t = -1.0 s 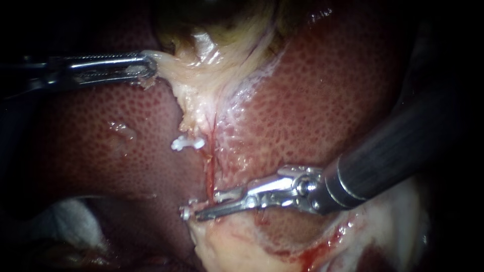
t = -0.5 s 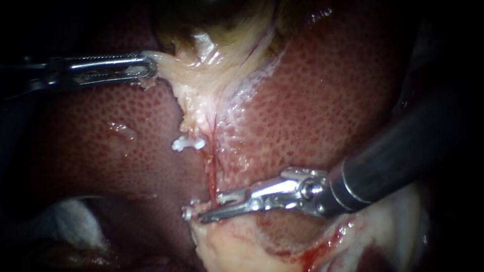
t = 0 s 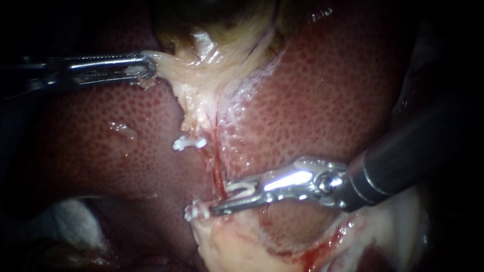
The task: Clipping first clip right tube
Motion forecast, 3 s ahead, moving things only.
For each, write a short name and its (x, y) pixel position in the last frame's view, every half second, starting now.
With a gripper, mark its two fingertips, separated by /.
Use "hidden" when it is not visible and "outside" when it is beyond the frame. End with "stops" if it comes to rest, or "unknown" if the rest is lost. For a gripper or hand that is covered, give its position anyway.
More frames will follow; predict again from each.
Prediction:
white surgical clip: (237, 191) (245, 178) (237, 184) (226, 194) (219, 200) stops
right gripper: (210, 211)/(225, 185) (221, 198)/(229, 166) (212, 204)/(221, 172) (202, 216)/(210, 184) (194, 221)/(201, 193) (195, 206)/(198, 198) (197, 206)/(199, 197)

